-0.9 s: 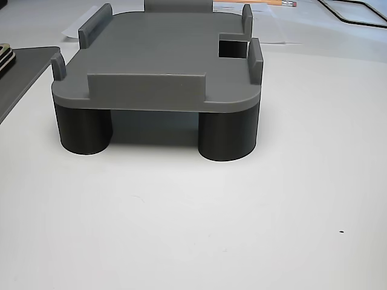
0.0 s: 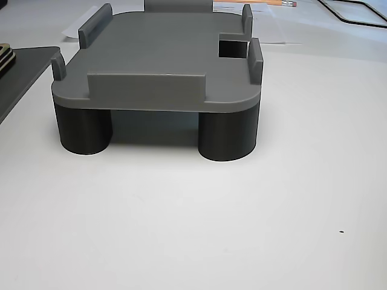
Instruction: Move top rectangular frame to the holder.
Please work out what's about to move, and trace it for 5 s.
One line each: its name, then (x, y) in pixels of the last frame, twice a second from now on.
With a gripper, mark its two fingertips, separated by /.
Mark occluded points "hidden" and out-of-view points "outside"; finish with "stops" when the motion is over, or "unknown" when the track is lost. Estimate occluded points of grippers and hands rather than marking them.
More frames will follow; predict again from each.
rectangular frame with tan backing: (1, 47) (1, 47) (1, 47) (1, 47) (1, 47) (1, 47) (1, 47) (1, 42) (1, 36) (7, 28) (35, 13)

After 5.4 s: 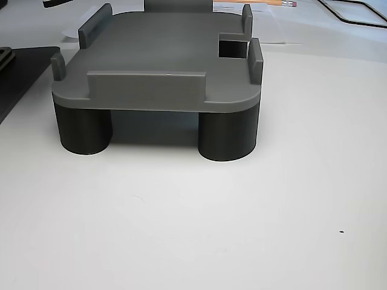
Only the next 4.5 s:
rectangular frame with tan backing: (57, 1) (143, 3) (190, 7) (177, 13) (167, 19) (166, 28) (165, 37) (164, 45) stops
black robot gripper: outside outside (90, 44)/(108, 36) (78, 47)/(96, 41) (68, 48)/(86, 44) outside outside outside outside outside

